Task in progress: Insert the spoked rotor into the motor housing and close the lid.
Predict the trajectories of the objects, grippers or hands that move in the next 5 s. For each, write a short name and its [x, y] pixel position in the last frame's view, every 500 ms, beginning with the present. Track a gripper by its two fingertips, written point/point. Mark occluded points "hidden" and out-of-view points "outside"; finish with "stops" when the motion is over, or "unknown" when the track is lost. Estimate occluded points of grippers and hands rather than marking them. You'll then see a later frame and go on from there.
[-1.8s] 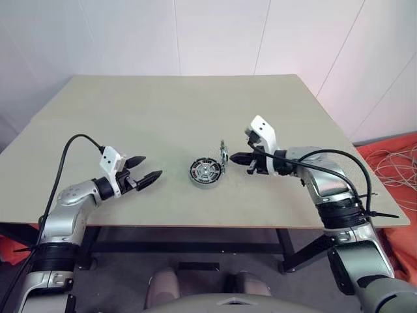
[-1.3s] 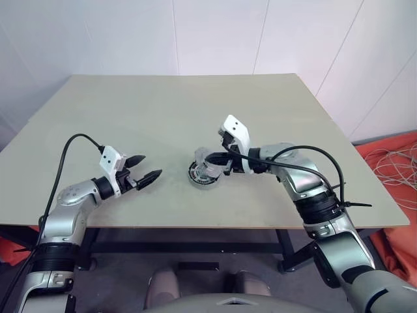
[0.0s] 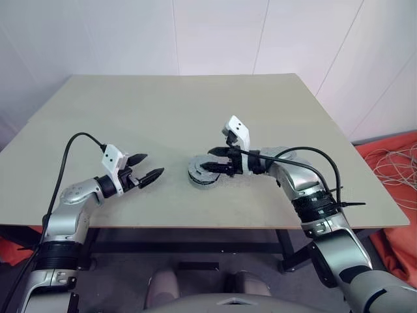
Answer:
left gripper: [164, 168]/[148, 155] [164, 168]/[148, 155] [164, 168]/[148, 155] [164, 168]/[148, 155] [164, 168]/[148, 155] [164, 168]/[148, 154] [165, 167]/[148, 153] [165, 166]/[149, 152] [168, 164]/[154, 153] [181, 162]/[176, 157] [191, 164]/[187, 161]
right gripper: [199, 165]/[207, 152] [197, 171]/[207, 153] [196, 173]/[206, 156] [196, 175]/[205, 158] stops

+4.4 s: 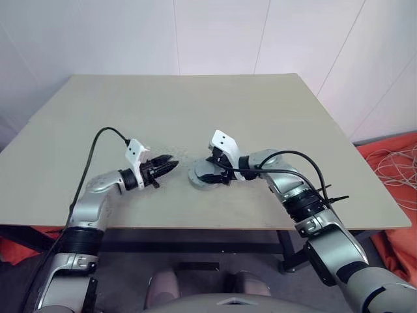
round grey motor housing with hinged lid: [205, 173] [205, 173] [205, 174] [208, 174] [211, 175] [212, 175] [211, 173] [209, 172] [208, 166] [207, 158] [201, 155]
left gripper: [179, 162]/[173, 156] [189, 163]/[185, 160] [195, 164]/[193, 164] [198, 165]/[196, 164] [201, 166]/[198, 165] [202, 166]/[200, 166] [199, 167]/[197, 167] [191, 158]/[189, 159] [179, 146]/[177, 153] [180, 148]/[177, 161] [185, 147]/[182, 160]
right gripper: [198, 177]/[206, 159] [198, 177]/[206, 159] [201, 176]/[209, 160] [213, 172]/[223, 167] [226, 167]/[238, 173] [225, 169]/[234, 181] [220, 170]/[226, 177] [219, 169]/[224, 176] [219, 165]/[223, 171] [218, 157]/[222, 165] [214, 154]/[218, 162]

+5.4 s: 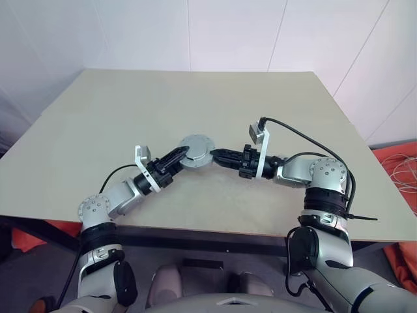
round grey motor housing with hinged lid: [197, 152] [196, 152] [195, 153] [153, 135] [117, 142] [111, 146] [113, 148] [117, 148] [110, 151] [106, 153] [106, 153]
left gripper: [189, 147]/[186, 160] [188, 147]/[185, 160] [188, 148]/[185, 161] [147, 132]/[145, 143] [110, 137]/[112, 145] [105, 141]/[108, 149] [106, 143]/[110, 157] [119, 148]/[139, 150] [134, 141]/[155, 153] [132, 145]/[152, 160] [136, 148]/[156, 163]
right gripper: [210, 152]/[214, 160] [208, 150]/[213, 159] [209, 153]/[215, 167] [223, 154]/[227, 157] [216, 147]/[221, 151] [216, 148]/[221, 152] [217, 151]/[222, 155] [222, 151]/[234, 146] [225, 171]/[238, 155] [222, 173]/[235, 156] [219, 168]/[233, 153]

